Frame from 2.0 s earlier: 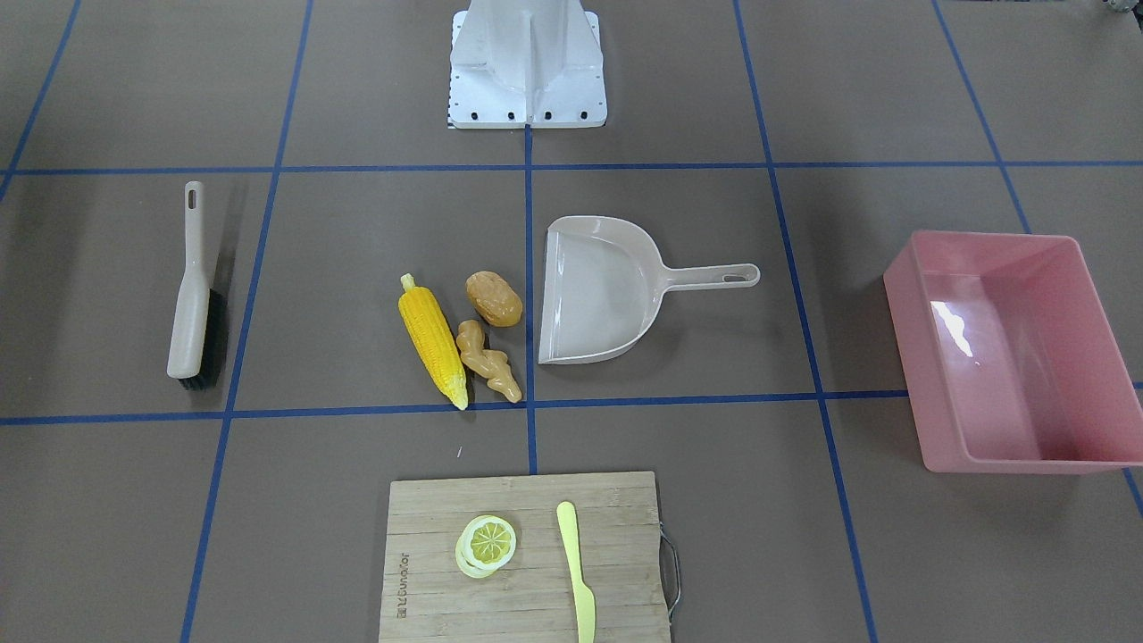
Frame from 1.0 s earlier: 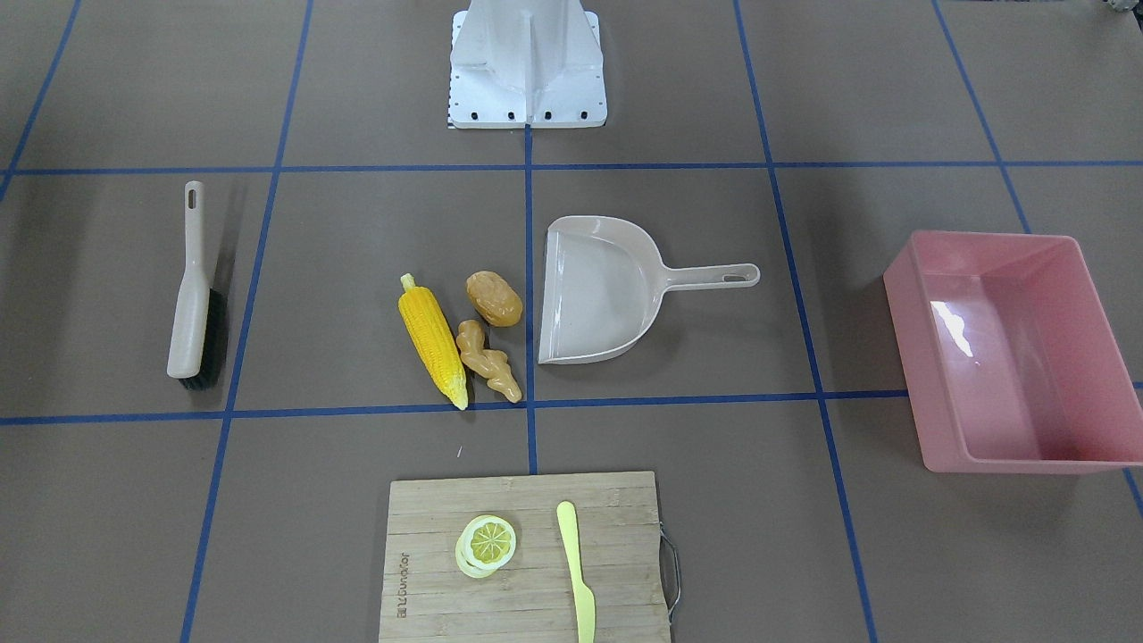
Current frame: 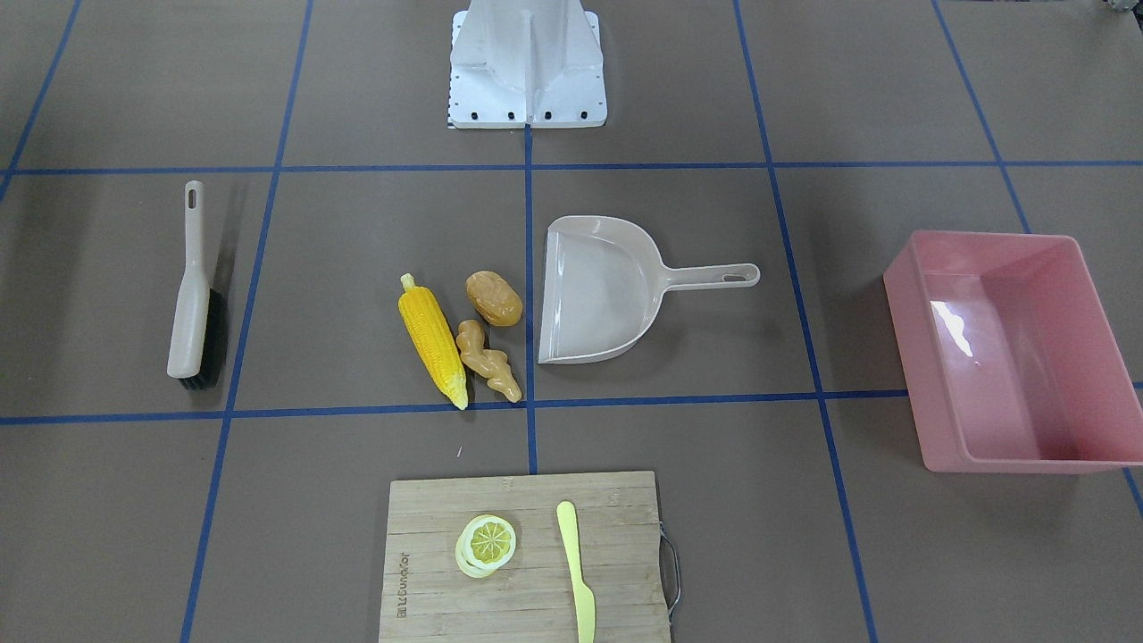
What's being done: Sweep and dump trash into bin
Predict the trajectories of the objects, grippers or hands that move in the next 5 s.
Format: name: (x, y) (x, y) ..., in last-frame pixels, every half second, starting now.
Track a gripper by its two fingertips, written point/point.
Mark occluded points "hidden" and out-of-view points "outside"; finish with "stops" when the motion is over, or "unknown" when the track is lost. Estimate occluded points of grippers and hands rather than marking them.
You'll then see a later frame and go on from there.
robot's left gripper: outside outside outside outside outside/(1077, 237) (1091, 242)/(1010, 207) (1008, 226)/(933, 183) (892, 202)/(829, 149) (773, 194)/(729, 134) (759, 238)/(724, 178) (751, 265)/(721, 208)
robot's right gripper: outside outside (5, 243)/outside (185, 265)/(117, 274) (241, 266)/(178, 274) (236, 254)/(174, 260) (233, 227)/(168, 229) (230, 234)/(168, 236) (225, 237)/(187, 238) (209, 234)/(190, 235) (204, 235)/(184, 236)

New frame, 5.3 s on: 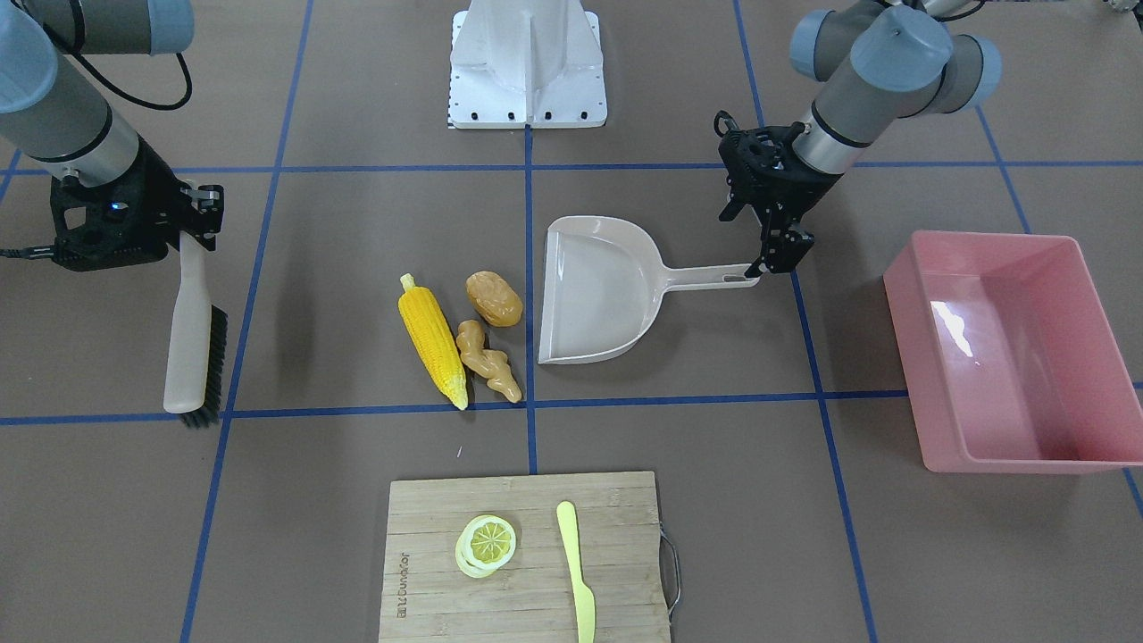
white brush with black bristles: (193, 327) (260, 325) (327, 324) (365, 313) (397, 300) (428, 288) (455, 280) (482, 272) (511, 264) (542, 257) (530, 248)
yellow corn cob: (432, 341) (432, 341) (432, 341) (439, 341) (447, 340) (461, 338) (486, 335) (511, 332) (537, 330) (564, 330) (545, 311)
brown potato: (493, 298) (493, 298) (493, 298) (495, 299) (497, 300) (508, 298) (535, 291) (563, 285) (592, 282) (625, 286) (630, 289)
ginger root: (488, 361) (488, 361) (488, 361) (489, 362) (492, 363) (499, 365) (515, 368) (531, 371) (547, 374) (564, 375) (560, 378)
robot's left gripper: (745, 279)/(719, 226) (735, 289)/(718, 238) (720, 299)/(705, 248) (702, 302)/(689, 251) (704, 305)/(691, 252) (710, 307)/(695, 254) (714, 309)/(699, 256) (717, 310)/(701, 257) (719, 312)/(703, 260) (717, 307)/(703, 261) (709, 290)/(703, 270)
robot's right gripper: (211, 244)/(189, 247) (275, 243)/(254, 247) (335, 255)/(314, 256) (368, 249)/(349, 249) (399, 230)/(381, 231) (422, 233)/(405, 234) (453, 228)/(436, 229) (483, 217)/(466, 218) (521, 216)/(505, 217) (554, 209)/(538, 210) (578, 200)/(562, 202)

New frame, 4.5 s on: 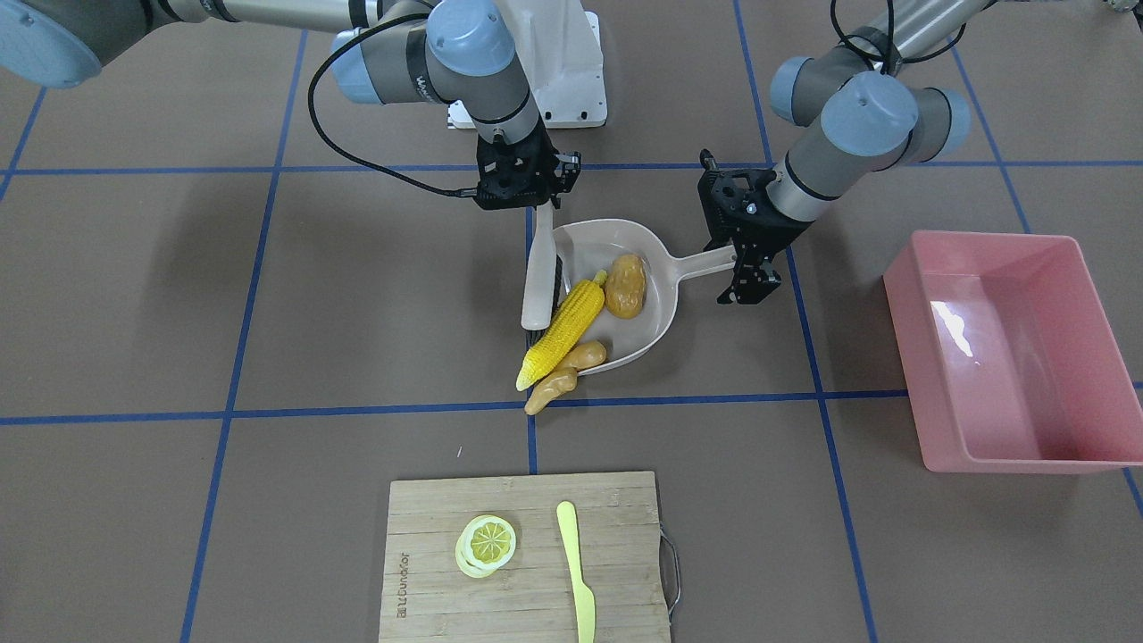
white brush with black bristles: (543, 257) (530, 248) (517, 238) (504, 229) (458, 231) (412, 234) (409, 236) (419, 240) (445, 250) (467, 256) (491, 261)
yellow corn cob: (564, 330) (545, 311) (525, 291) (506, 272) (503, 269) (501, 267) (502, 266) (507, 267) (523, 274) (537, 284) (552, 290)
robot's left gripper: (717, 307)/(703, 261) (709, 290)/(703, 270) (711, 282)/(709, 275) stops
robot's right gripper: (555, 209)/(539, 210) (578, 200)/(562, 202) (580, 178)/(564, 178) (532, 163)/(515, 162) (471, 166)/(453, 167) (414, 173)/(395, 174) (405, 171)/(387, 172) (416, 181)/(399, 182) (444, 193)/(427, 194) (469, 198)/(452, 199) (492, 209)/(475, 210)

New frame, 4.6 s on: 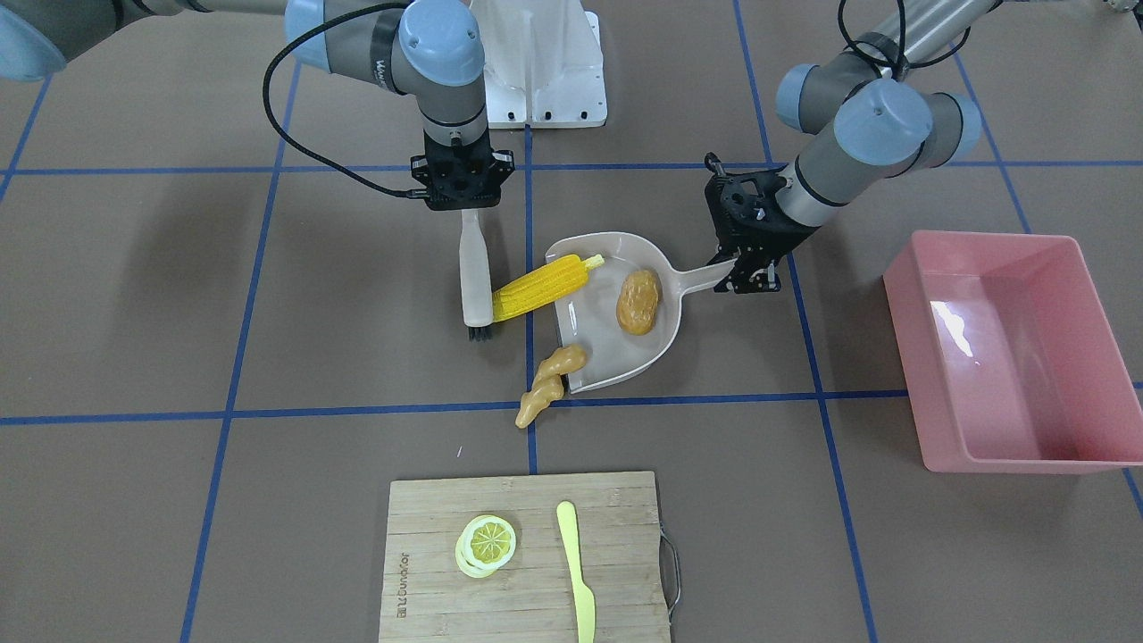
white brush with black bristles: (473, 257) (498, 263) (523, 269) (539, 272) (547, 273) (552, 274) (511, 279) (473, 315) (439, 350) (461, 368) (483, 386)
yellow corn cob: (541, 288) (556, 291) (572, 295) (581, 299) (586, 304) (591, 309) (589, 314) stops
robot's right gripper: (476, 201)/(459, 202) (499, 210)/(482, 211) (529, 215)/(513, 216) (563, 218)/(546, 219) (586, 220)/(569, 221) (574, 206)/(557, 206) (531, 214)/(514, 213) (461, 231)/(442, 232) (413, 285)/(395, 288) (415, 325)/(398, 329) (448, 332)/(431, 337)

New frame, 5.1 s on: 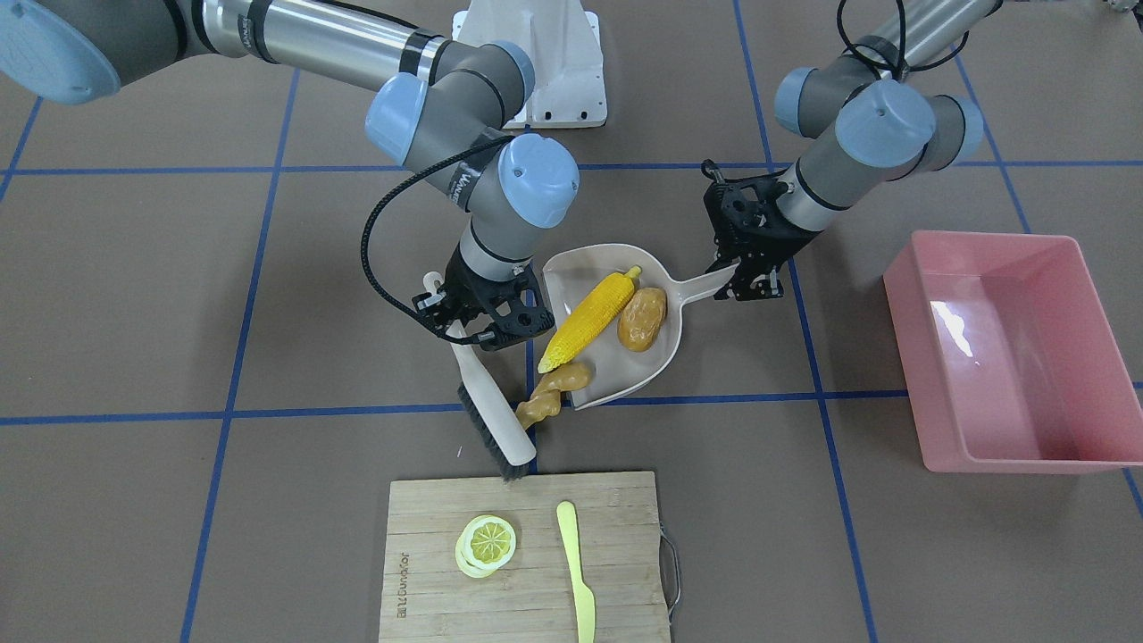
white brush with black bristles: (486, 388) (521, 368) (554, 349) (555, 343) (532, 337) (399, 333) (266, 329) (173, 318) (130, 298) (115, 293) (108, 291)
white dustpan: (632, 311) (631, 311) (630, 311) (626, 313) (628, 319) (652, 346) (676, 373) (769, 383) (949, 372) (1023, 331) (1072, 282)
yellow corn cob: (589, 320) (592, 322) (595, 323) (594, 323) (597, 328) (618, 356) (640, 384) (735, 398) (923, 392) (1001, 352) (1054, 303)
brown potato: (643, 318) (643, 321) (643, 323) (638, 325) (639, 330) (666, 351) (692, 371) (786, 373) (962, 354) (1041, 314) (1096, 269)
ginger root: (552, 393) (582, 384) (608, 375) (603, 378) (604, 386) (637, 416) (669, 446) (779, 458) (985, 447) (1065, 405) (1115, 355)
robot's left gripper: (709, 293)/(709, 292) (708, 293)/(707, 292) (706, 293)/(705, 292) (701, 294)/(701, 292) (698, 293)/(697, 292) (679, 287)/(678, 286) (703, 309)/(702, 307) (845, 338)/(844, 336) (1021, 294)/(1019, 293) (1089, 227)/(1088, 225) outside/(1141, 192)
robot's right gripper: (452, 330)/(435, 334) (486, 304)/(470, 309) (525, 294)/(509, 299) (542, 285)/(526, 290) (521, 268)/(502, 272) (413, 268)/(391, 271) (281, 253)/(258, 253) (201, 241)/(180, 242) (157, 224)/(138, 225) (123, 225)/(106, 227) (127, 227)/(109, 229)

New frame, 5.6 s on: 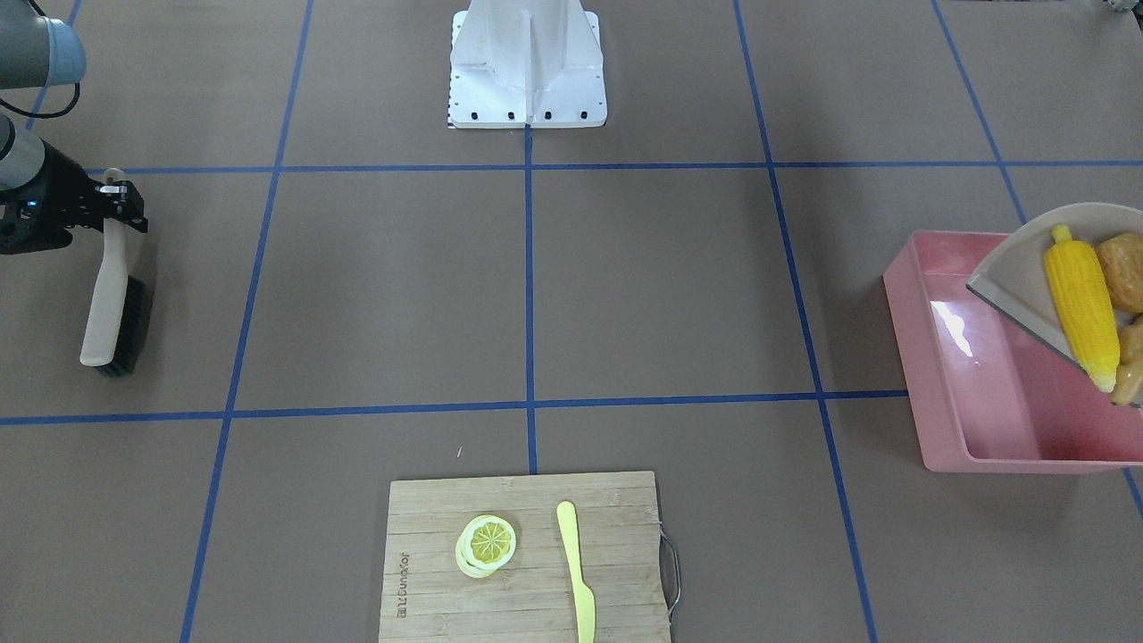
white dustpan: (1102, 291) (1136, 283) (1141, 289) (1123, 291) (998, 303) (815, 287) (671, 274) (648, 276) (626, 277) (609, 279) (609, 279)
yellow corn cob: (1084, 307) (999, 302) (934, 317) (936, 330) hidden hidden (934, 329) stops
brown potato: (1127, 271) (1088, 283) (986, 358) (1011, 393) stops
ginger root: (1138, 357) (1033, 379) (969, 416) stops
robot's left gripper: outside outside outside outside (1113, 224)/(1111, 223) (881, 247)/(880, 246) (743, 247)/(742, 246) (693, 254)/(693, 252) (682, 262)/(680, 253) (688, 282)/(675, 229) (849, 338)/(807, 283)
robot's right gripper: (141, 228)/(120, 231) (153, 224)/(109, 230) (133, 229)/(70, 236) (35, 271)/outside outside outside outside outside outside outside outside

